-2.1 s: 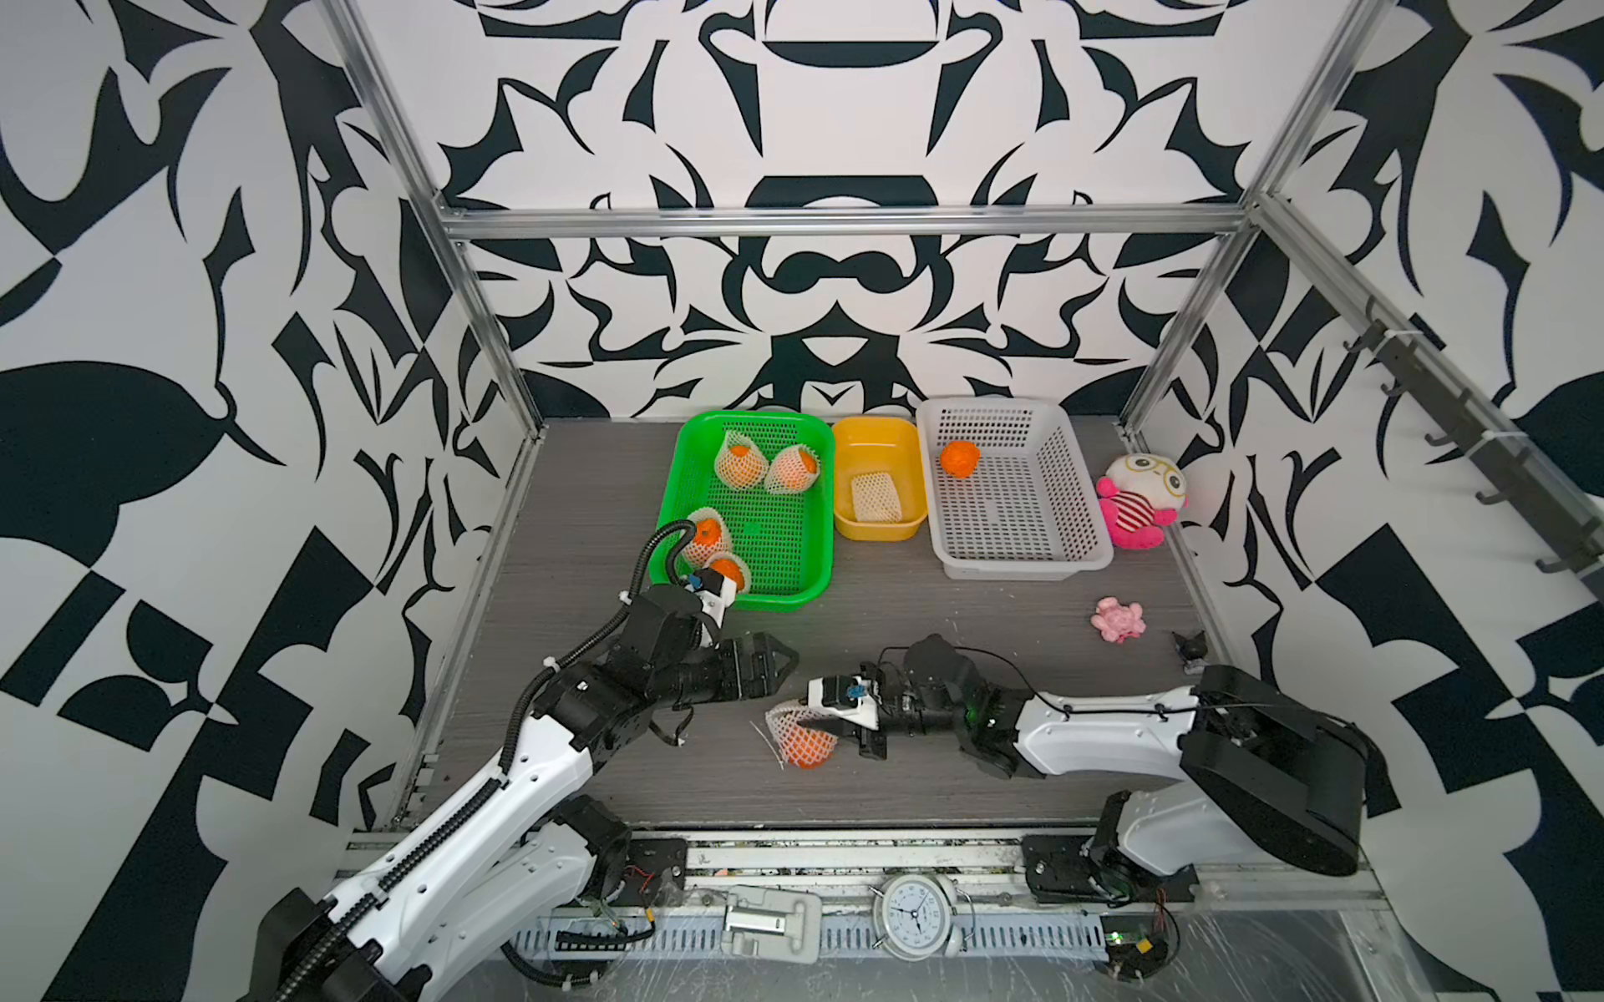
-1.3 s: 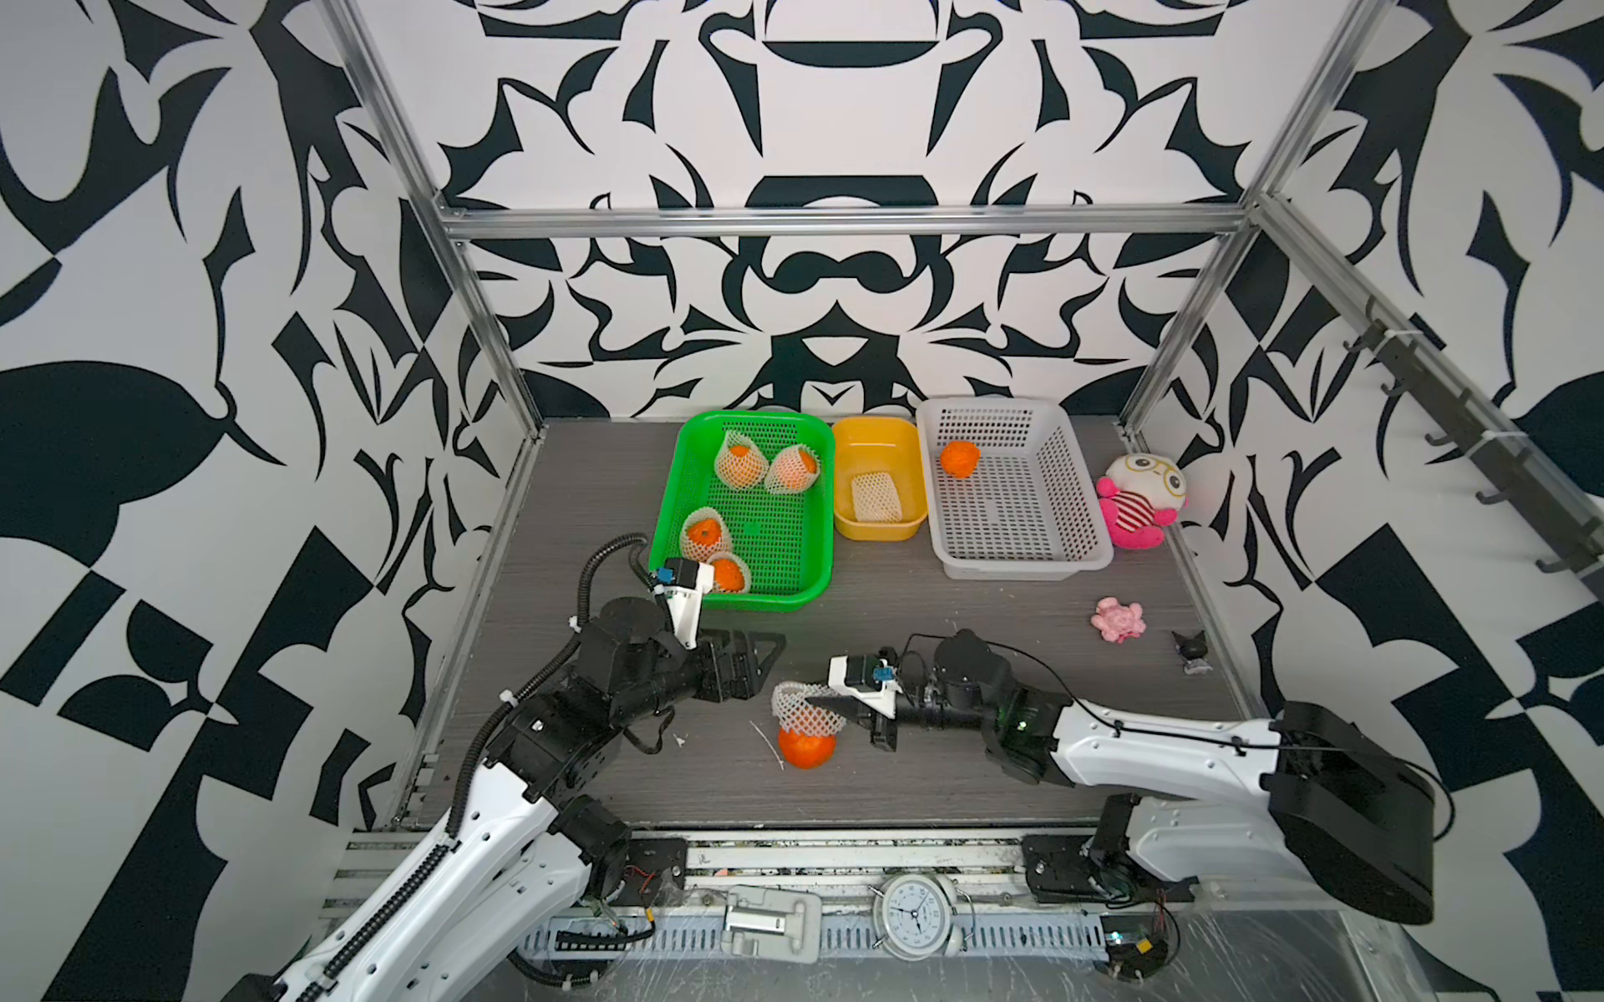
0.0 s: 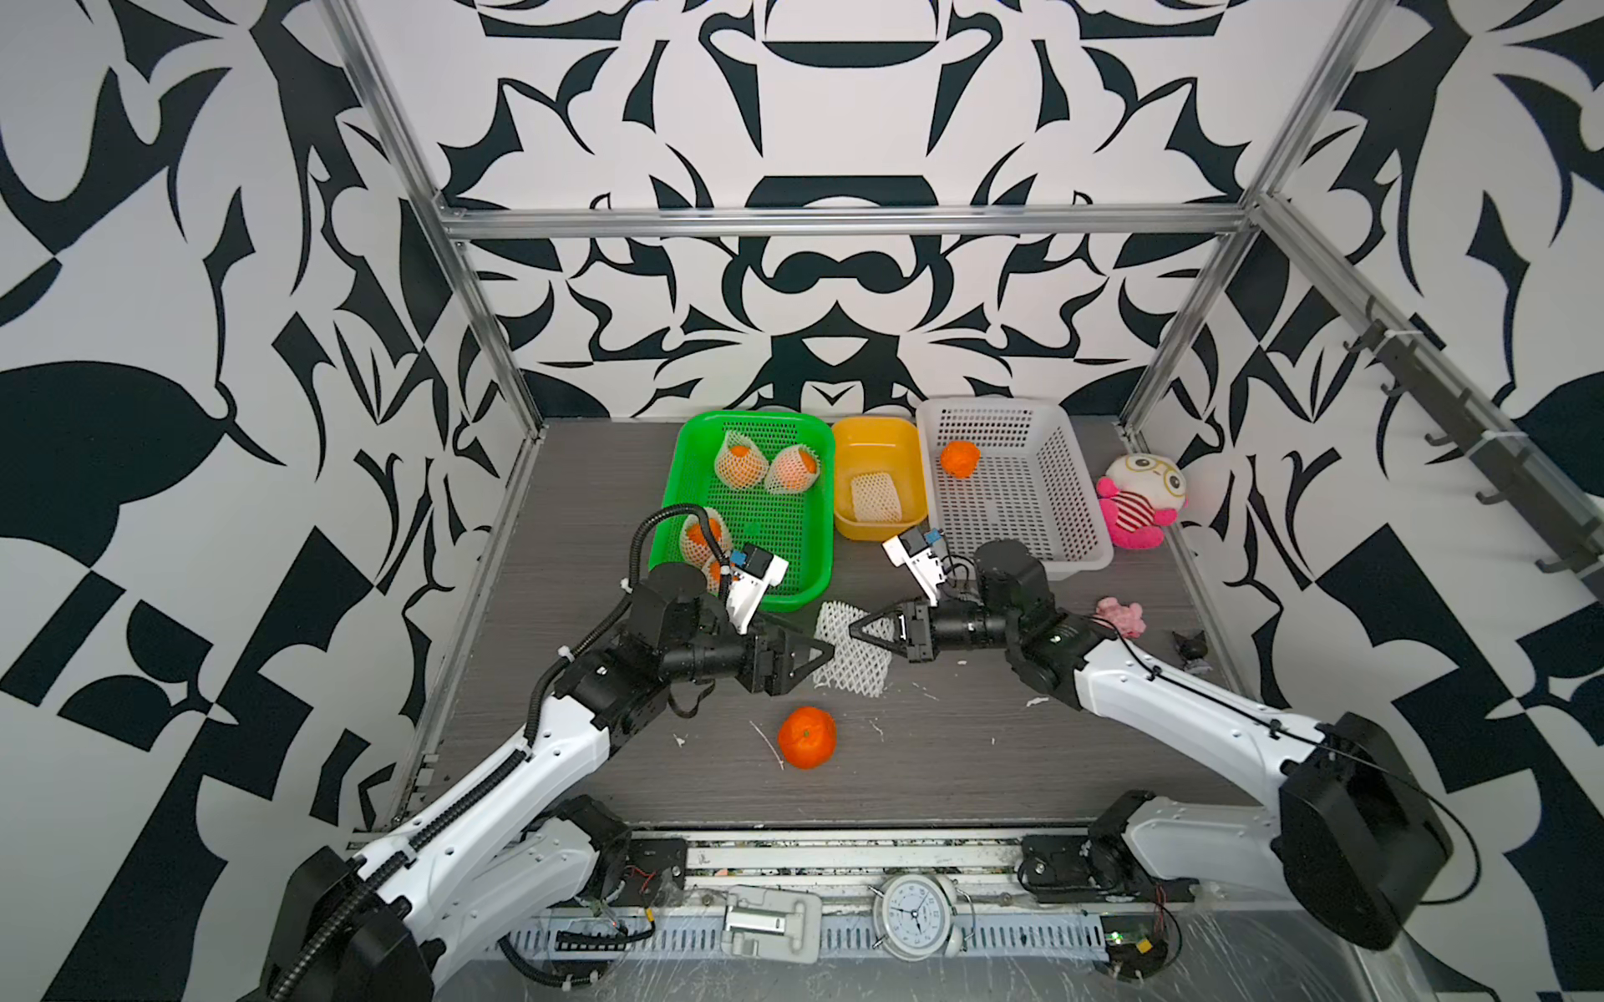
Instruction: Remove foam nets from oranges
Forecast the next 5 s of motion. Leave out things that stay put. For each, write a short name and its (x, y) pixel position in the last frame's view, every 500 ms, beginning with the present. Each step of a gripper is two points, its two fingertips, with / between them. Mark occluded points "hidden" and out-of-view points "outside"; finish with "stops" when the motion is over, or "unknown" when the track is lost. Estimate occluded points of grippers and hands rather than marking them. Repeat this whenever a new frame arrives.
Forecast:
white foam net: (855, 649) (850, 644) (851, 636) (869, 612) (879, 596) (890, 579) (900, 548) (889, 498) (865, 461) stops
robot's left gripper: (803, 630)/(833, 649) (813, 637)/(832, 648) (824, 638)/(829, 640) (845, 616)/(849, 616) (853, 602)/(856, 601) (820, 607)/(851, 603) (780, 586)/(829, 580) (764, 582)/(815, 573) stops
robot's right gripper: (853, 630)/(853, 630) (848, 625)/(849, 625) (849, 613)/(853, 611) (880, 594)/(898, 585) (895, 602)/(902, 601) (913, 590)/(913, 590) (919, 554)/(919, 554) (906, 498)/(906, 498) (873, 456)/(873, 456) (862, 453)/(866, 454) (861, 448)/(882, 454)

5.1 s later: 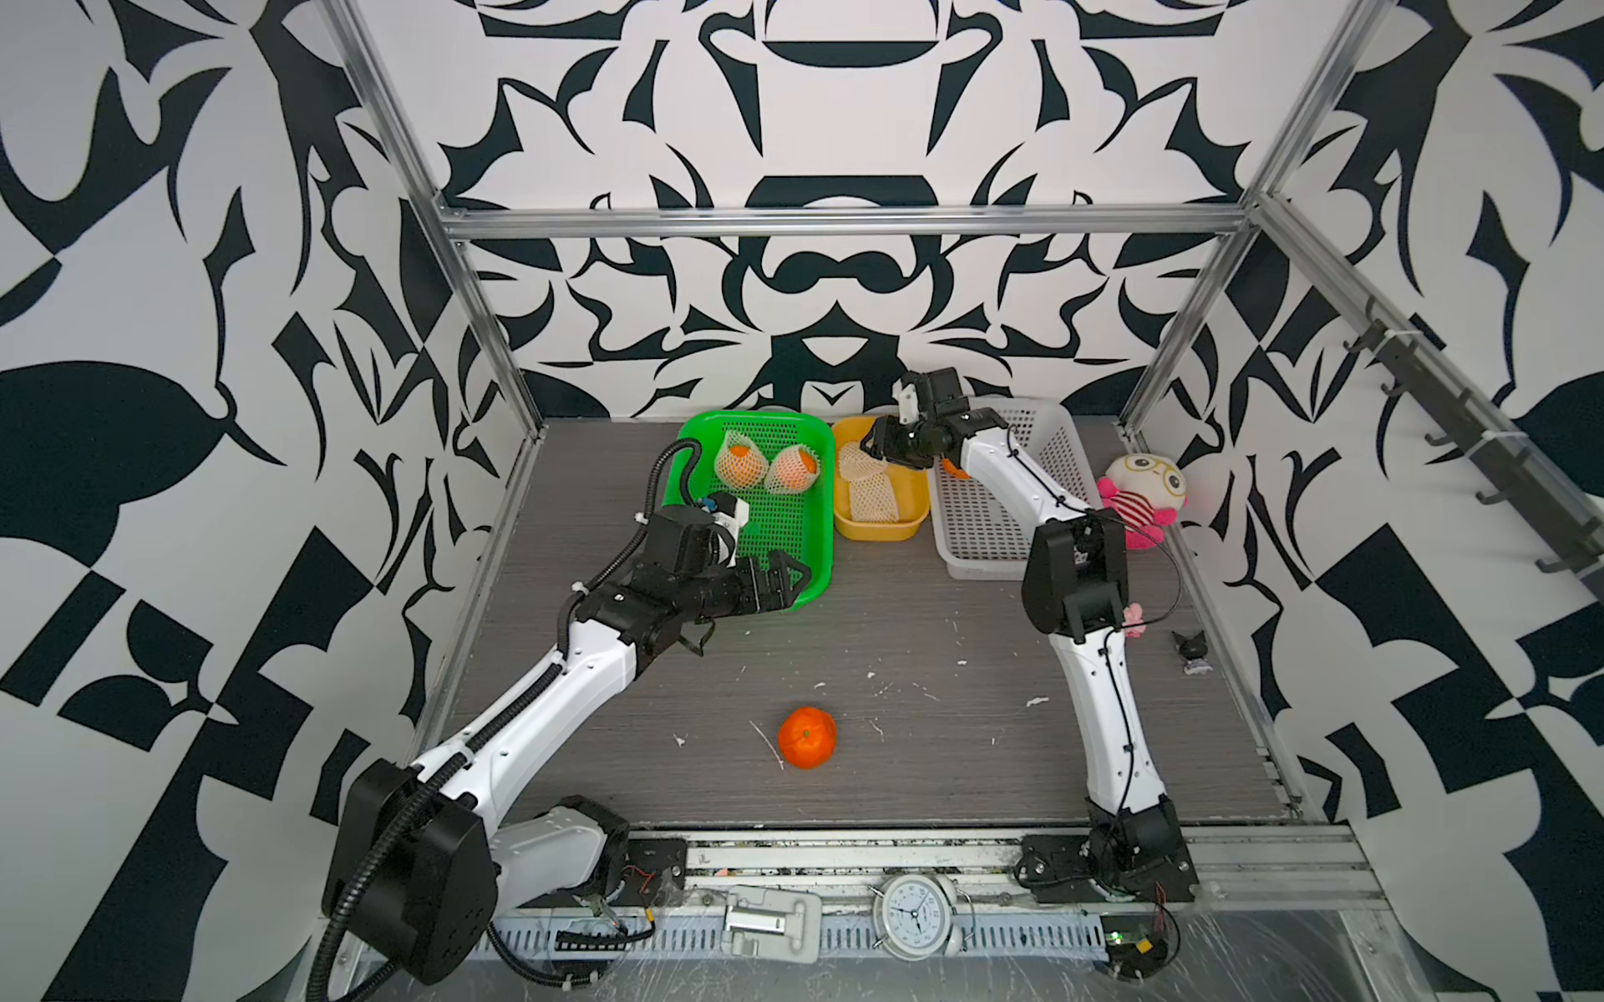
orange: (807, 736) (807, 736) (807, 736) (807, 738) (805, 739) (803, 731) (848, 624) (955, 504) (1007, 467) stops
robot's left gripper: (757, 582)/(808, 573) (751, 591)/(802, 579) (745, 643)/(795, 625) (740, 658)/(790, 639) (735, 654)/(785, 634) (732, 651)/(782, 631) (730, 647)/(781, 627) (761, 601)/(810, 582) (769, 587)/(820, 570) stops
robot's right gripper: (862, 445)/(884, 451) (867, 464)/(892, 463) (829, 708)/(837, 666) (820, 770)/(810, 699) (807, 772)/(799, 715) (799, 764)/(793, 714) (812, 677)/(819, 626) (961, 483)/(999, 474) (994, 454)/(1031, 455) stops

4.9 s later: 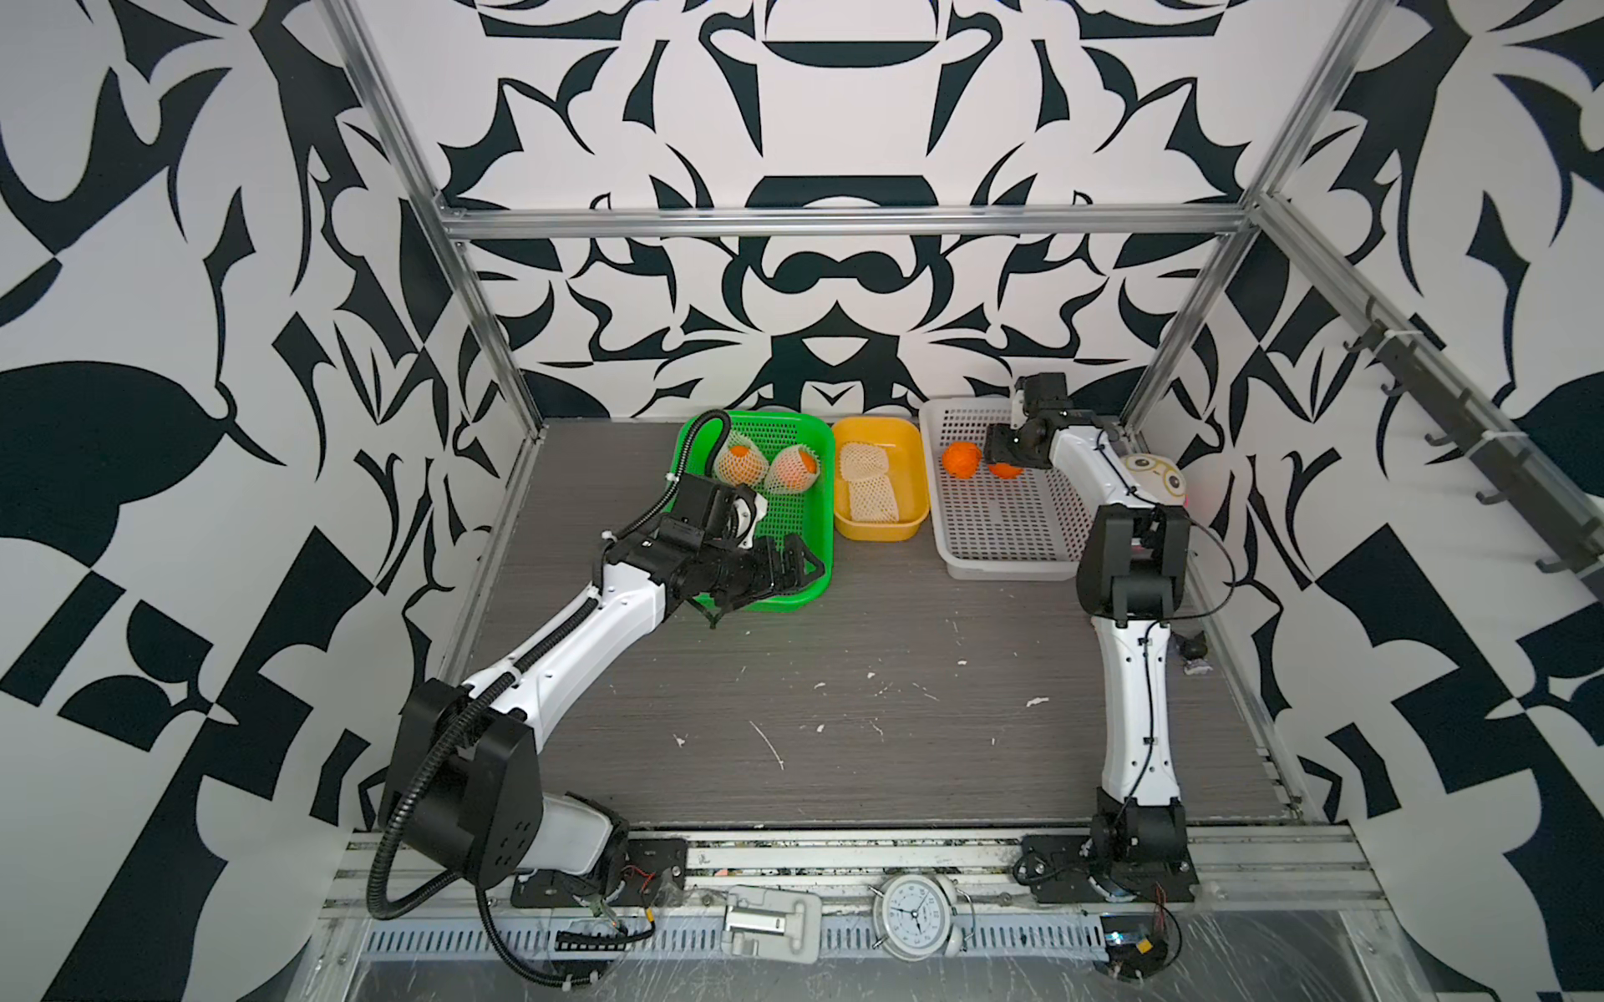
robot's left gripper: (771, 587)/(821, 570) (771, 587)/(821, 570) (769, 584)/(820, 567) (766, 581)/(817, 565) (715, 585)/(774, 569) (697, 576)/(760, 563) (700, 576)/(761, 567) (699, 582)/(759, 575) (701, 580)/(761, 576) (711, 581)/(767, 579) (715, 579)/(760, 580)
robot's right gripper: (987, 449)/(1021, 453) (986, 450)/(1020, 454) (984, 450)/(1024, 454) (989, 429)/(1040, 433) (983, 446)/(1043, 445) (907, 547)/(964, 534) (874, 563)/(928, 546) (869, 566)/(922, 549) stops

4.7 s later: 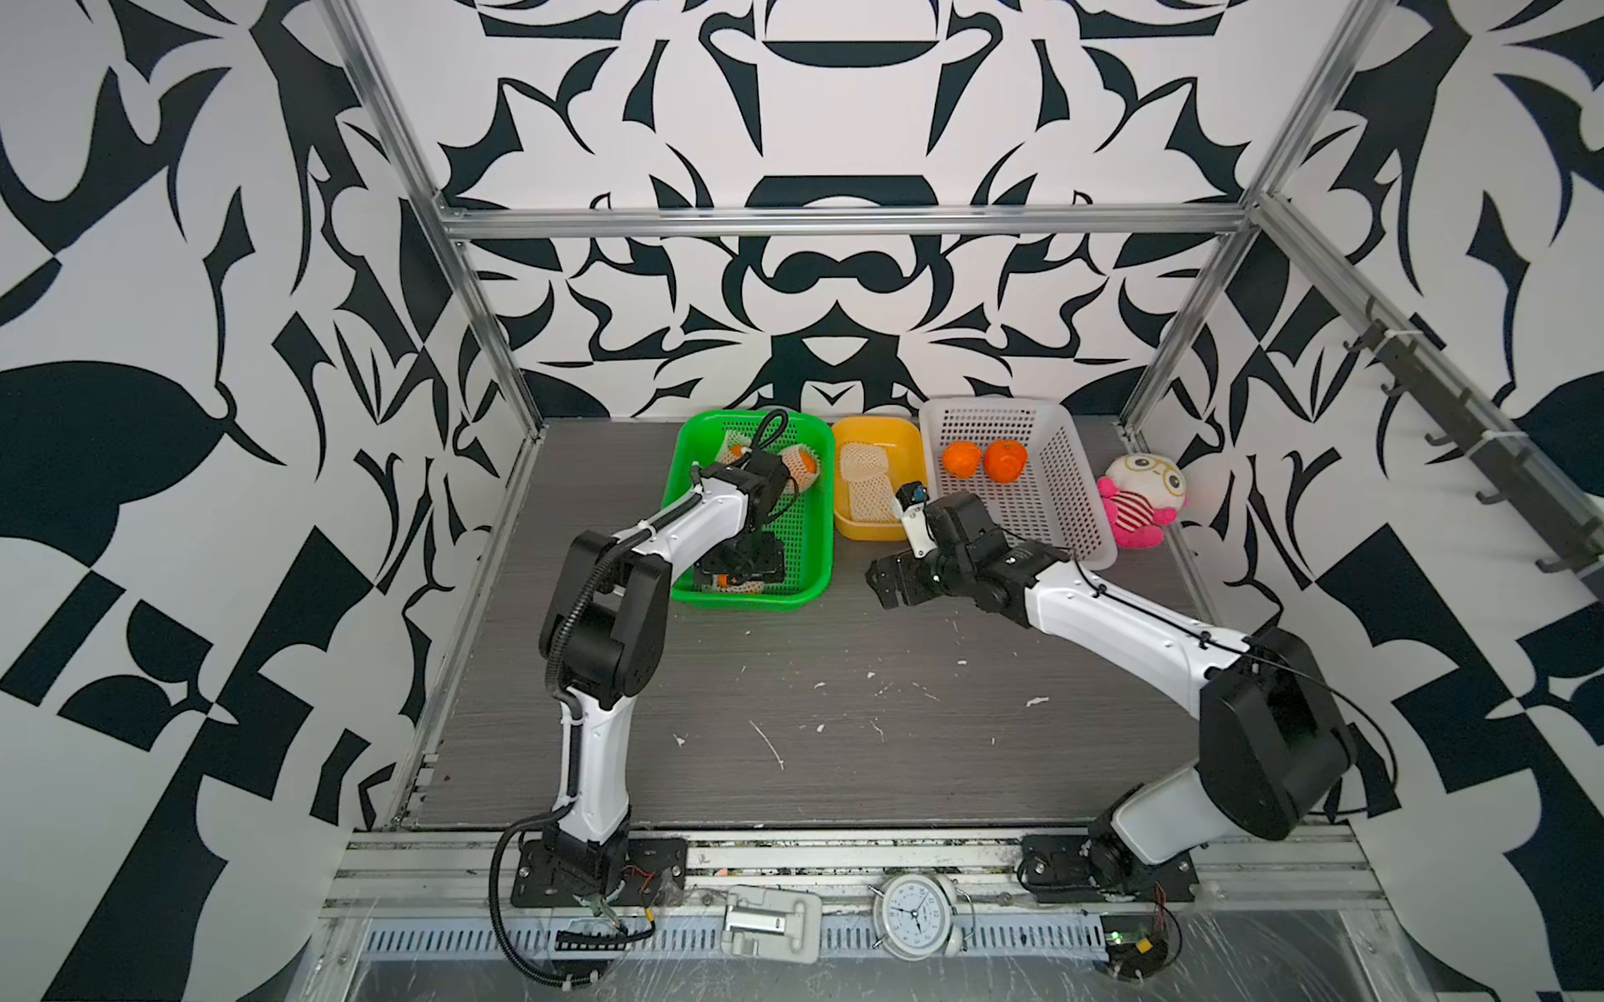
orange: (732, 574) (732, 574) (733, 565) (744, 570) (782, 648) (802, 702) (806, 713) stops
white foam net: (734, 574) (734, 574) (734, 566) (744, 572) (782, 650) (802, 705) (806, 715) stops
robot's left gripper: (713, 579)/(764, 579) (713, 580)/(757, 581) (704, 562)/(745, 568) (727, 554)/(768, 568) (768, 628)/(809, 651) (788, 690)/(829, 714) (787, 693)/(835, 722) (789, 690)/(846, 724) (793, 691)/(852, 727) stops
robot's right gripper: (869, 577)/(921, 560) (869, 577)/(921, 560) (864, 574)/(911, 548) (852, 630)/(884, 584) (877, 687)/(907, 635) (885, 706)/(916, 657) (889, 713)/(921, 665) (895, 705)/(929, 655) (897, 703)/(932, 653) (908, 689)/(946, 643) (912, 695)/(944, 660)

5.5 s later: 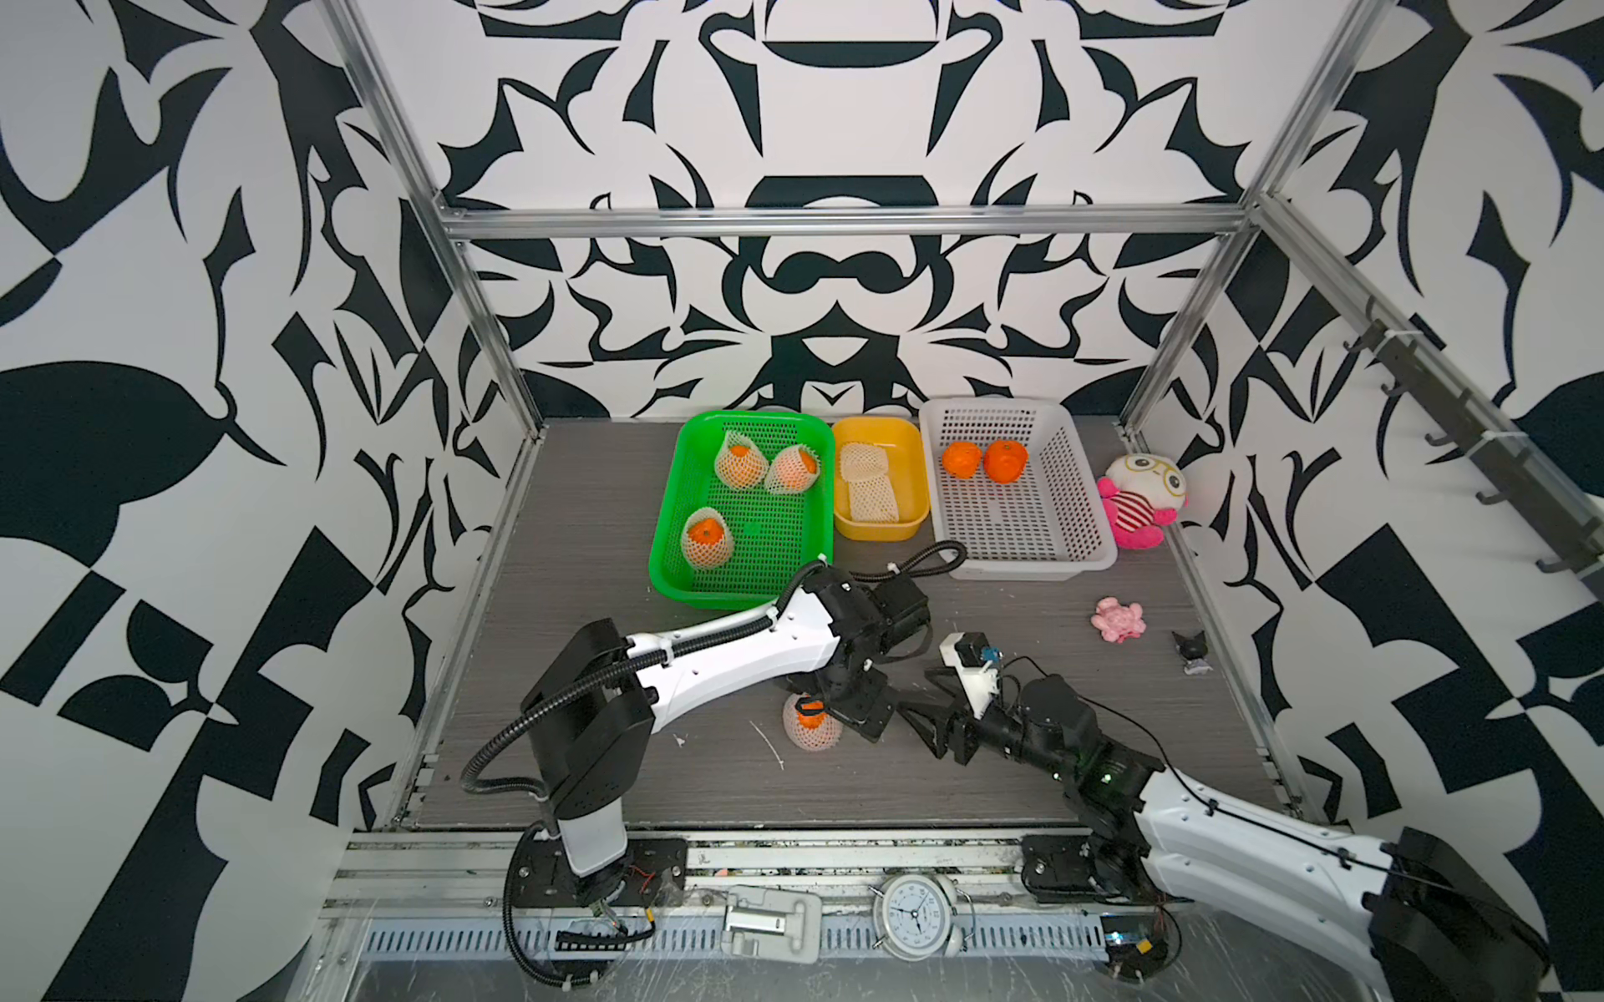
white foam net: (812, 721) (814, 719) (815, 717) (815, 716) (813, 725) (813, 732) (817, 724) (817, 702) (830, 660) (844, 628) (847, 617)
robot's left gripper: (806, 687)/(866, 724) (793, 663)/(860, 686) (756, 666)/(816, 662) (752, 680)/(805, 667) (755, 682)/(807, 668) (755, 682)/(807, 669) (754, 675)/(806, 663) (747, 663)/(798, 661) (775, 641)/(814, 657) (803, 627)/(837, 643) (821, 622)/(841, 628)
robot's right gripper: (899, 704)/(924, 675) (892, 716)/(921, 675) (849, 738)/(866, 676) (824, 745)/(830, 680) (807, 738)/(810, 689) (807, 721)/(808, 700) (809, 709)/(810, 699) (805, 685)/(806, 681) (831, 625)/(832, 625) (847, 590)/(847, 590) (846, 584)/(846, 584)

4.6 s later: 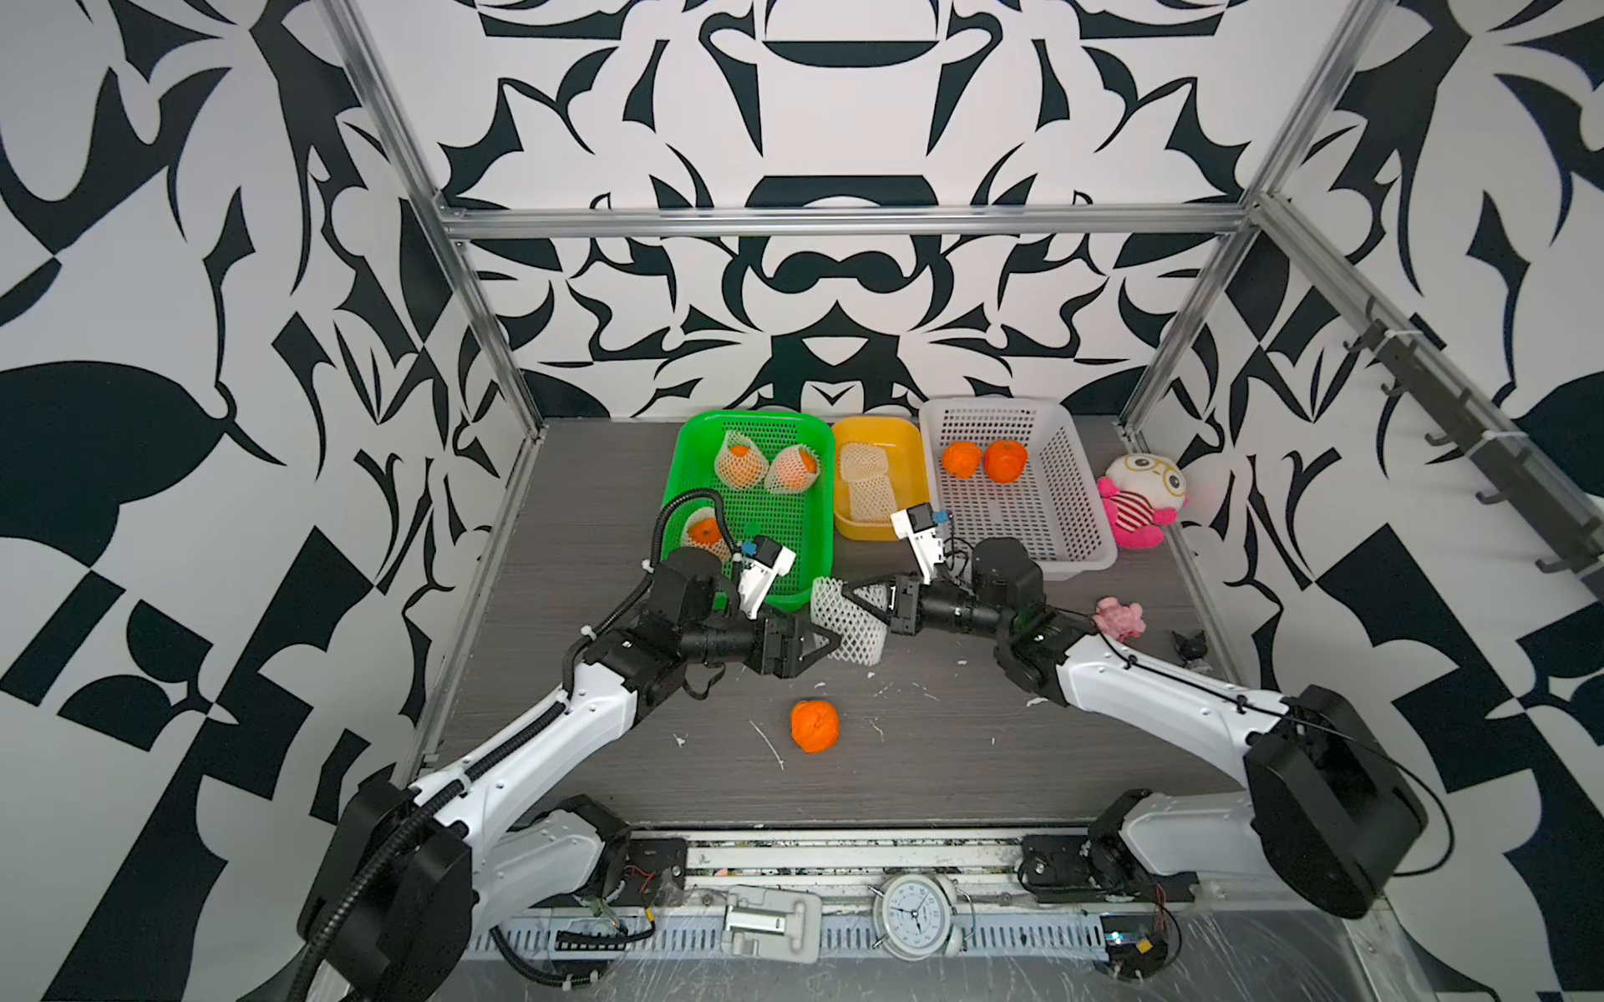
white foam net: (847, 621) (848, 616) (849, 610) (858, 593) (860, 585) (870, 569) (887, 493) (890, 458) stops
robot's left gripper: (807, 625)/(839, 639) (824, 622)/(840, 627) (830, 621)/(839, 621) (841, 606)/(849, 603) (847, 597)/(855, 594) (811, 607)/(849, 599) (781, 601)/(829, 592) (771, 598)/(819, 587) stops
robot's right gripper: (845, 591)/(846, 591) (847, 582)/(847, 582) (854, 575)/(867, 574) (875, 578)/(896, 579) (879, 579)/(880, 579) (895, 557)/(895, 557) (900, 481)/(900, 481) (894, 447)/(894, 447) (906, 431)/(906, 431) (898, 450)/(898, 450) (888, 454)/(899, 452)

